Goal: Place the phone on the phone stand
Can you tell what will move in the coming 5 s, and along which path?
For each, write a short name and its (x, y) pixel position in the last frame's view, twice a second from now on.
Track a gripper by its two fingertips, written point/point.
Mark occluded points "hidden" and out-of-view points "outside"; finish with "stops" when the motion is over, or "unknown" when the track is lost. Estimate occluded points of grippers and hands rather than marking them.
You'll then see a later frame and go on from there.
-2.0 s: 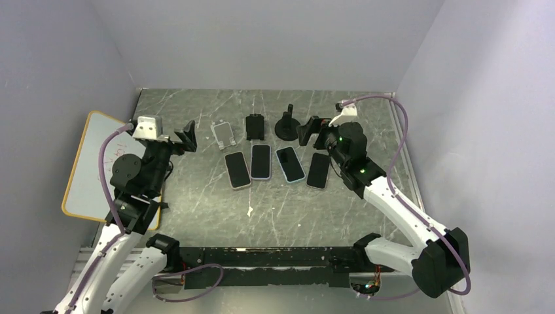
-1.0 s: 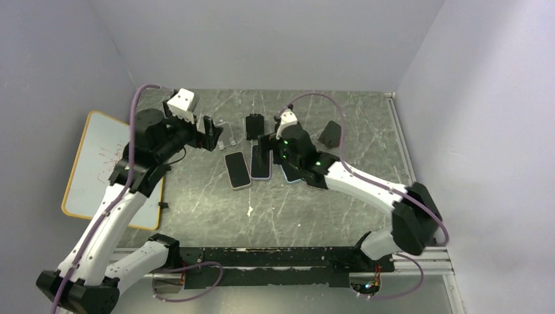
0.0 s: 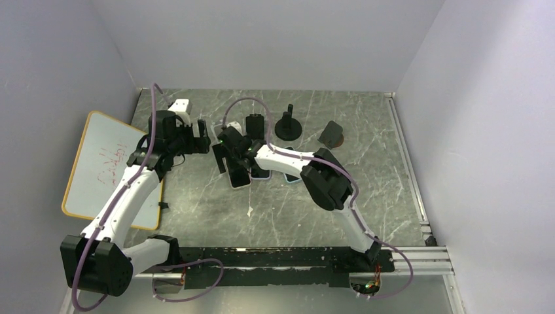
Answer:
phone with beige case: (238, 170) (238, 170) (238, 170) (238, 170) (238, 170) (238, 170) (238, 170) (236, 175) (231, 181) (228, 185) (229, 186)
robot's left gripper: (183, 139)/(208, 140) (186, 140)/(210, 141) (188, 142)/(212, 143) (189, 143)/(212, 144) (190, 150)/(214, 151) (194, 156)/(216, 156) (194, 159)/(216, 158) (199, 162)/(220, 159) (212, 176)/(226, 170) (214, 177)/(227, 167) (218, 180)/(227, 172)
robot's right gripper: (222, 167)/(244, 160) (226, 167)/(248, 160) (223, 163)/(245, 155) (224, 166)/(246, 159) (227, 170)/(249, 165) (226, 181)/(249, 174) (230, 182)/(249, 177) (233, 187)/(251, 180) (228, 193)/(244, 184) (229, 200)/(244, 191) (230, 202)/(244, 192)

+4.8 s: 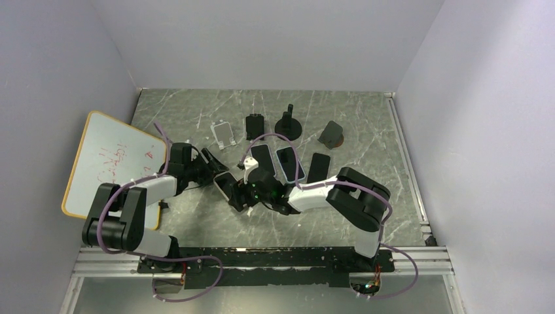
phone with beige case: (228, 186) (232, 185) (233, 163) (228, 135) (225, 118) (225, 120) (224, 127) stops
robot's left gripper: (217, 177)/(227, 168) (225, 177)/(227, 176) (232, 134)/(233, 134) (225, 116)/(227, 117) (220, 106)/(221, 107) (221, 109)/(222, 110) (220, 117)/(221, 118) (220, 119)/(220, 120) (215, 118)/(218, 122) (203, 118)/(215, 128) (175, 84)/(194, 96)
robot's right gripper: (229, 202)/(244, 192) (230, 201)/(245, 192) (235, 168)/(255, 156) (259, 146)/(279, 134) (259, 154)/(278, 141) (256, 156)/(274, 144) (255, 158)/(273, 145) (255, 158)/(273, 145) (255, 159)/(273, 146) (255, 156)/(276, 148) (257, 170)/(278, 164)

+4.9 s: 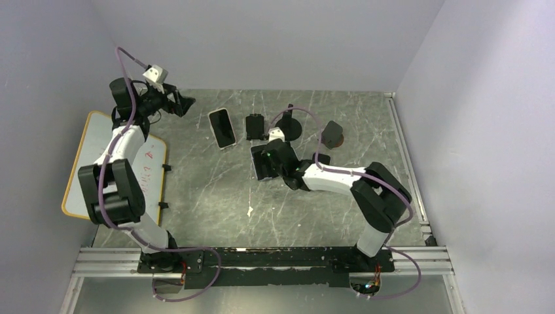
phone with lavender case: (263, 161) (263, 161) (262, 161) (254, 167) (246, 174) (241, 178) (239, 181) (238, 182) (239, 178) (250, 136) (255, 110)
robot's left gripper: (177, 88)/(195, 99) (176, 81)/(195, 92) (182, 85)/(201, 96) (231, 110)/(248, 121) (219, 154)/(239, 153) (218, 185)/(234, 176) (220, 181)/(228, 171) (223, 176)/(229, 169) (229, 166)/(230, 165) (248, 120)/(249, 121) (260, 94)/(261, 95)
robot's right gripper: (257, 169)/(278, 162) (254, 177)/(275, 170) (254, 175)/(273, 169) (254, 180)/(272, 174) (245, 189)/(260, 182) (243, 191)/(256, 185) (241, 194)/(254, 187) (240, 195)/(253, 187) (240, 194)/(253, 187) (272, 142)/(291, 131) (280, 146)/(300, 134)

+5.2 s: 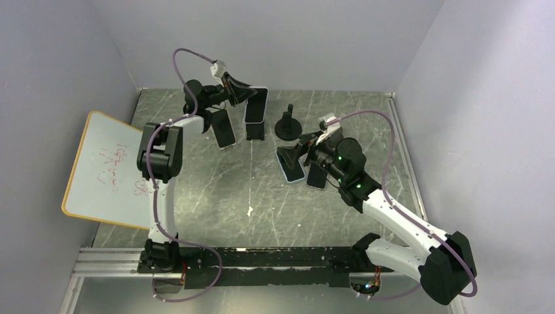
phone with lavender case: (256, 105) (254, 94) (246, 97) (238, 100) (243, 105) (243, 107) (243, 109) (244, 112) (245, 111) (247, 110) (251, 108)
robot's left gripper: (258, 90)/(258, 91) (255, 80)/(255, 81) (245, 83)/(246, 84) (237, 84)/(237, 85) (244, 88)/(244, 89) (245, 90)/(245, 91) (245, 91)/(245, 92) (246, 95)/(246, 95) (246, 95)/(246, 96) (248, 92)/(246, 101) (227, 82)/(229, 93)
robot's right gripper: (279, 147)/(298, 136) (274, 150)/(294, 140) (270, 149)/(289, 139) (267, 149)/(285, 139) (256, 96)/(265, 89) (249, 101)/(253, 95) (248, 101)/(250, 97) (245, 97)/(249, 90) (247, 100)/(249, 97) (252, 98)/(252, 97) (254, 94)/(254, 93)

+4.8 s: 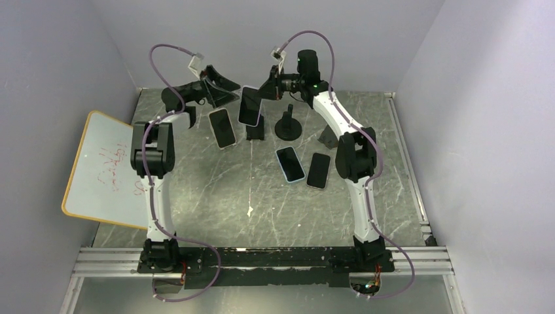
phone with lavender case: (250, 106) (253, 113) (254, 120) (256, 119) (260, 115) (263, 107) (263, 111) (261, 113) stops
robot's left gripper: (240, 87)/(239, 97) (209, 56)/(222, 72) (206, 61)/(221, 73) (207, 64)/(222, 76) (208, 66)/(222, 77) (209, 66)/(223, 78) (210, 69)/(223, 80) (211, 73)/(224, 83) stops
robot's right gripper: (254, 95)/(255, 94) (256, 102)/(257, 101) (257, 110)/(257, 109) (258, 109)/(258, 108) (263, 105)/(263, 104) (267, 96)/(267, 95) (267, 100)/(267, 100) (265, 103)/(265, 103) (262, 106)/(263, 105) (261, 110)/(265, 103) (264, 110)/(271, 99)

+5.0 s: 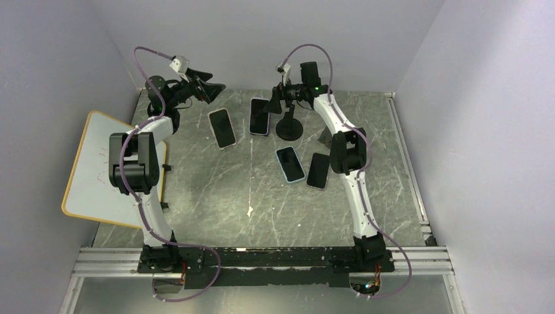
phone with light blue case: (290, 164) (290, 164) (290, 164) (290, 164) (290, 164) (290, 164) (290, 164) (288, 164) (280, 165) (272, 169) (270, 171)
robot's left gripper: (214, 76)/(226, 86) (212, 75)/(225, 85) (217, 63)/(238, 76) (220, 77)/(241, 85) (250, 108)/(270, 114) (250, 137)/(269, 139) (247, 159)/(266, 158) (249, 160)/(267, 159) (261, 159)/(276, 157) (264, 160)/(275, 157) (255, 163)/(261, 161)
robot's right gripper: (264, 110)/(271, 99) (288, 76)/(302, 65) (300, 112)/(325, 106) (283, 167)/(304, 160) (279, 170)/(300, 163) (280, 172)/(301, 165) (281, 172)/(302, 166) (281, 172)/(300, 166) (273, 171)/(288, 167) (265, 176)/(279, 171) (266, 177)/(279, 173)

